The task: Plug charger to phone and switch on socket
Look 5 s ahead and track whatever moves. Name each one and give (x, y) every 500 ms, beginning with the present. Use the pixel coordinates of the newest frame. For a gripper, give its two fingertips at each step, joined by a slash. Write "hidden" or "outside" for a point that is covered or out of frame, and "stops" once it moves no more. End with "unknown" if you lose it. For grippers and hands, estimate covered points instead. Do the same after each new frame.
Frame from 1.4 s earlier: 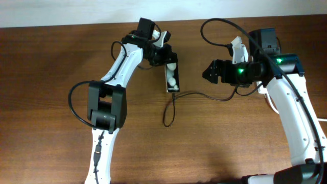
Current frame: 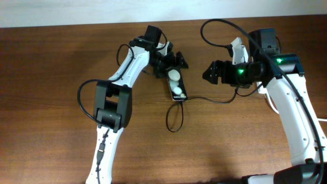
robot's left gripper: (172, 75)/(188, 66) (146, 78)/(167, 73) (141, 48)/(167, 47) (138, 42)/(166, 41) stops
robot's right gripper: (204, 76)/(224, 79) (204, 76)/(224, 79) (206, 78)/(228, 82) (206, 78)/(228, 82) (260, 58)/(277, 67) (262, 63)/(280, 72) (255, 58)/(269, 67) (252, 59)/(267, 66) (251, 60)/(266, 68) (253, 58)/(268, 66) (253, 61)/(268, 68)

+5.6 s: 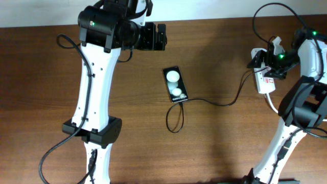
robot's left gripper: (138, 42)/(166, 41) (138, 42)/(166, 41) (136, 41)/(164, 41) (107, 48)/(137, 47) (61, 95)/(85, 85) (69, 125)/(90, 113) (74, 120)/(102, 116) stops
robot's right gripper: (248, 66)/(264, 74) (281, 53)/(309, 60) (281, 53)/(309, 60) (281, 53)/(309, 61) (281, 53)/(309, 61) (281, 53)/(309, 61) (281, 53)/(309, 61) (281, 53)/(309, 61) (283, 48)/(312, 54) (231, 66)/(258, 58) (225, 109)/(252, 101)

